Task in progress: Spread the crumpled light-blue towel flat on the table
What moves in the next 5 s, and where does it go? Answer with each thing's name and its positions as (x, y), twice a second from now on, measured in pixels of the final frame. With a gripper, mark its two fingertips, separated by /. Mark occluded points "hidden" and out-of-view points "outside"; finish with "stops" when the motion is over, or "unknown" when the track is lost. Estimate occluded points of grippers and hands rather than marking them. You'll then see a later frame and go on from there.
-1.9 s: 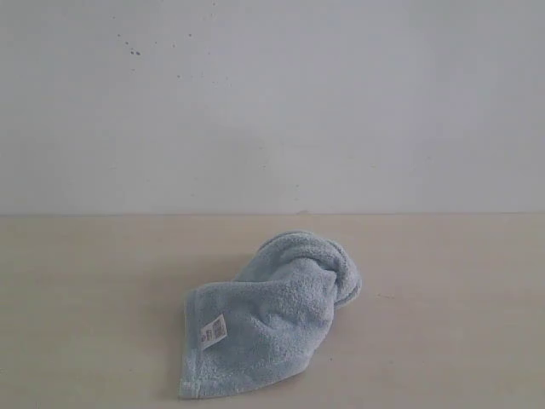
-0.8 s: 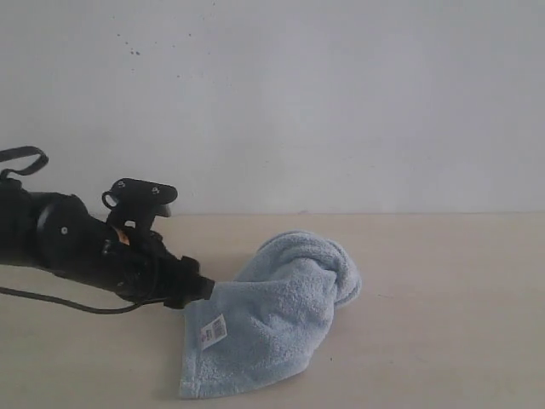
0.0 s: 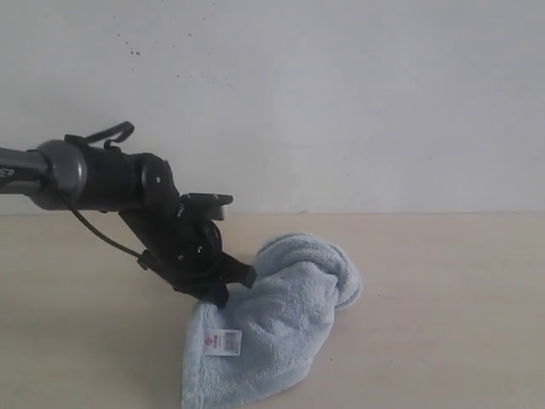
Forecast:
light-blue towel: (270, 321) (209, 292) (183, 332) (189, 327) (195, 321) (200, 317) (199, 319) stops
robot's left gripper: (221, 303)/(225, 304) (173, 240)/(178, 241) (140, 297)/(145, 299) (163, 276)/(168, 277) (167, 275)/(172, 276) (168, 274)/(173, 276) (168, 279)/(173, 281) (169, 276)/(173, 278) (169, 275)/(173, 277) stops
robot's right gripper: outside outside outside outside outside (384, 244)/(387, 242) (486, 307)/(487, 304) (385, 345)/(387, 343) (294, 383)/(329, 342) (275, 372)/(311, 338) (279, 332)/(286, 326)

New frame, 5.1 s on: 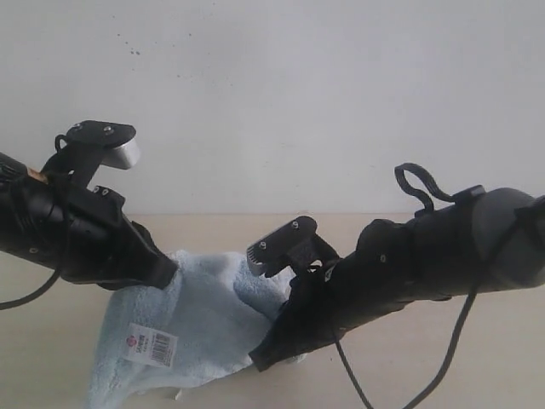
light-blue towel: (195, 322) (247, 284) (258, 295) (211, 323) (197, 329) (199, 336) (200, 335) (210, 321) (234, 341) (247, 358) (247, 360)
robot's left gripper: (167, 272)/(171, 274) (126, 230)/(131, 232) (102, 219)/(107, 221) (82, 226)/(87, 228) (79, 225)/(83, 227) (82, 242)/(87, 244) (82, 241)/(87, 243) (78, 242)/(83, 245) (65, 248)/(69, 250) (61, 251)/(66, 253) (57, 257)/(62, 259)
robot's right gripper: (280, 332)/(285, 328) (344, 193)/(349, 189) (384, 233)/(388, 230) (352, 288)/(396, 258) outside outside outside/(214, 399) (247, 380)/(248, 379) outside (455, 295)/(493, 271) outside/(479, 407)

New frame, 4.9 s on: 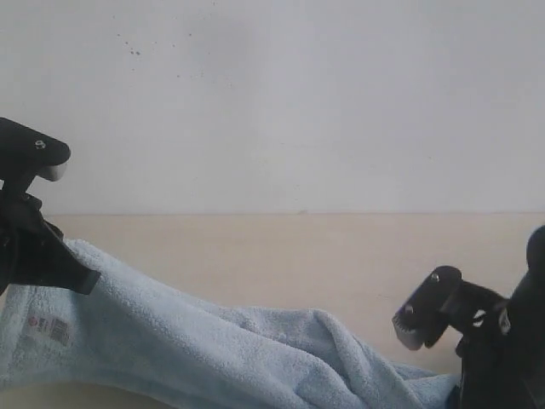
light-blue towel: (247, 360) (247, 360) (249, 361) (254, 371) (262, 377) (272, 379) stops
robot's left gripper: (57, 256)/(61, 259) (57, 257)/(62, 259) (55, 261)/(60, 263) (39, 268)/(59, 278) outside/(54, 303) (49, 286)/(106, 318) (61, 263)/(120, 287) (88, 300)/(141, 308) (107, 309)/(153, 311) (119, 306)/(144, 306) (155, 271)/(157, 271)
robot's right gripper: outside/(481, 398) outside outside (460, 400)/(460, 400) outside outside outside outside outside outside outside

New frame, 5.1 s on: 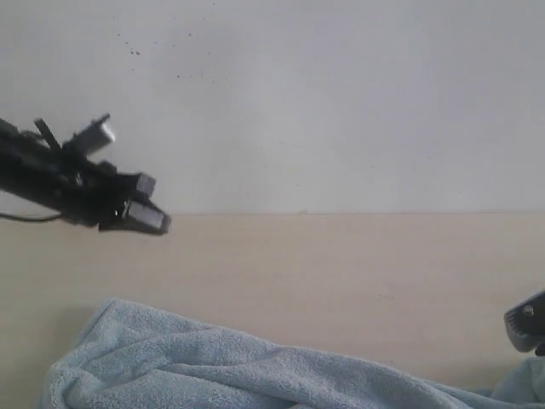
light-blue towel: (272, 383) (274, 383) (274, 383) (274, 383) (246, 361) (254, 373) (272, 395) (272, 395) (272, 395) (275, 394) (249, 354)
robot's left gripper: (168, 231)/(170, 230) (114, 216)/(127, 217) (111, 305)/(146, 310) (103, 306)/(135, 312) (117, 265)/(120, 265) (47, 245)/(50, 245) (10, 385)/(15, 387) outside outside outside (66, 257)/(69, 258)

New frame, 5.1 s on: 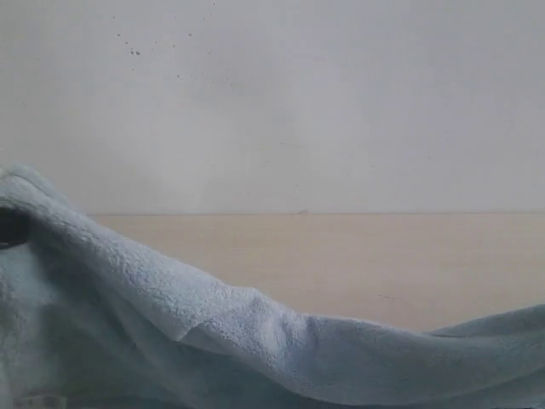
light-blue towel: (243, 345) (272, 251) (281, 344) (284, 354) (295, 353) (295, 353) (292, 357) stops
robot's left gripper: (23, 228)/(27, 229) outside (21, 295)/(25, 296) (42, 277)/(63, 281) (28, 268)/(96, 278) (131, 297)/(135, 297) (170, 326)/(173, 327) (171, 319)/(174, 320) (160, 280)/(163, 282) (159, 280)/(163, 281) (163, 290)/(166, 292)
robot's right gripper: outside outside outside (518, 273)/(519, 273) (497, 252)/outside (507, 263)/outside (482, 323)/outside (528, 351)/(533, 350) outside (485, 338)/(529, 336) (491, 335)/(534, 329)

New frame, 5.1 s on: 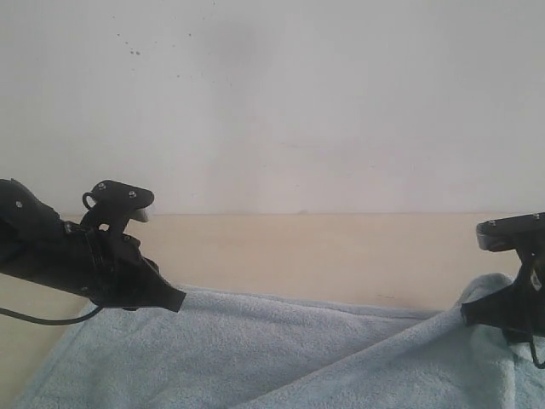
light-blue towel: (291, 359) (291, 359) (292, 359) (293, 359) (293, 359) (292, 354) (290, 350) stops
robot's left gripper: (163, 292)/(167, 294) (163, 292)/(167, 294) (163, 289)/(166, 290) (151, 281)/(155, 283) (136, 307)/(138, 308) (117, 298)/(120, 299) (88, 284)/(91, 284) (149, 232)/(152, 231) (161, 224)/(163, 223) (24, 177)/(28, 177) outside
robot's right gripper: (503, 336)/(543, 331) (512, 335)/(524, 334) outside outside outside outside outside outside outside outside outside

